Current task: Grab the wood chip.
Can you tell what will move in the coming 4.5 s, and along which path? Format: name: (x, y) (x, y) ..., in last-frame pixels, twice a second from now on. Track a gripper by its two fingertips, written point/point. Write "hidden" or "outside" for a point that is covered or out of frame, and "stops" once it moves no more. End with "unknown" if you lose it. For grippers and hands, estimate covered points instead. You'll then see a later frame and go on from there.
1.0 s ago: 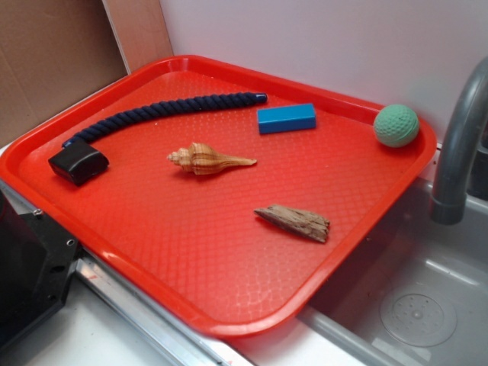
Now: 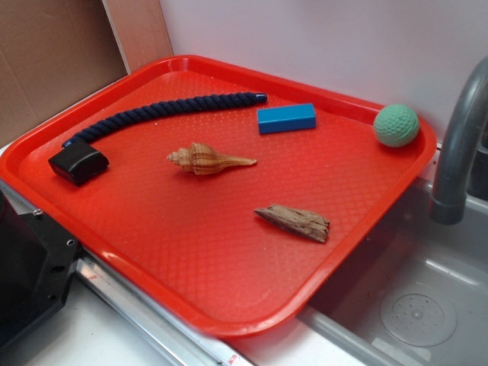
brown wood chip: (295, 223) (295, 223) (295, 223) (295, 223) (295, 223) (295, 223) (295, 223) (296, 221) (303, 203) (275, 202)
black robot gripper: outside outside (264, 116)/(270, 32) (280, 113)/(292, 36) (294, 166)/(326, 120) (251, 220)/(290, 175) (265, 234)/(301, 191) (284, 241)/(315, 198) (303, 222)/(316, 195) (284, 218)/(293, 194)

